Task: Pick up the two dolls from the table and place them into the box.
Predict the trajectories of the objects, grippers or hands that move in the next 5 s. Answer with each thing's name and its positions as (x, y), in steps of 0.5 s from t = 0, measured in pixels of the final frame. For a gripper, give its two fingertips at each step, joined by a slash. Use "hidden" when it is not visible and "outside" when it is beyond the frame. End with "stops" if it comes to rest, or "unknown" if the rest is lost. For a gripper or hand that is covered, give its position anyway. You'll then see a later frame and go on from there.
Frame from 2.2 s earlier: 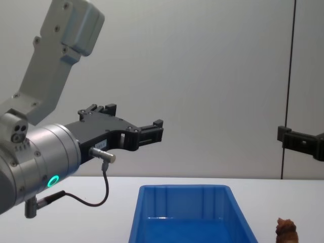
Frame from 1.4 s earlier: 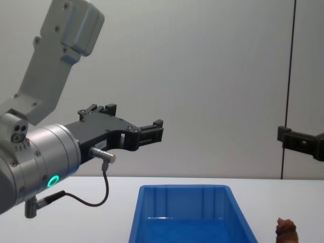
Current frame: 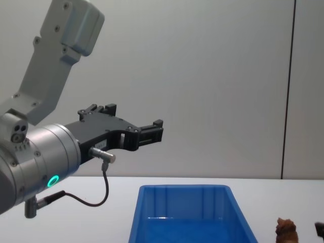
pink toy pig: hidden hidden hidden hidden (323, 224) (309, 185) (271, 153) (220, 217) (215, 240) hidden hidden
right gripper: (318, 229)/(323, 218) outside outside outside outside (304, 200)/(314, 194) (264, 166)/(282, 161) (210, 193)/(233, 183) (192, 206)/(227, 190) (213, 215)/(250, 199) (240, 225)/(278, 210)

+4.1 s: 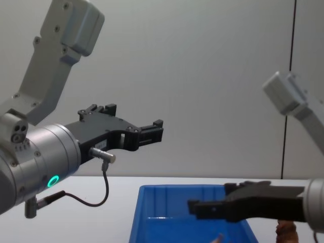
brown toy lion: (287, 236) (287, 236) (287, 236) (287, 236) (286, 237) (281, 238) (285, 225) (274, 190) (239, 181) (207, 195) (192, 210)
right gripper: (191, 207)/(228, 190) (218, 217)/(256, 201) (245, 227)/(284, 213) (272, 236)/(312, 224) (270, 242)/(308, 239) outside (282, 226)/(299, 220) (268, 199)/(286, 193) (230, 177)/(250, 170) (207, 171)/(232, 163) (224, 166)/(253, 158)

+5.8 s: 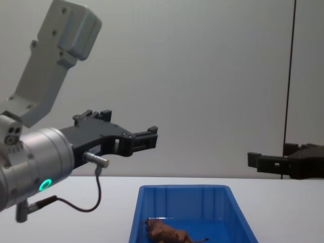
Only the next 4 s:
round blue toy: hidden hidden hidden hidden hidden hidden hidden (93, 208) (117, 161)
left gripper: (153, 134)/(107, 116) (120, 171)/(73, 155) (100, 206)/(53, 194) (103, 237)/(58, 232) outside outside outside (104, 217)/(85, 207) (127, 171)/(109, 161)
right gripper: (251, 159)/(287, 150) (256, 159)/(292, 149) (259, 158)/(295, 148) stops

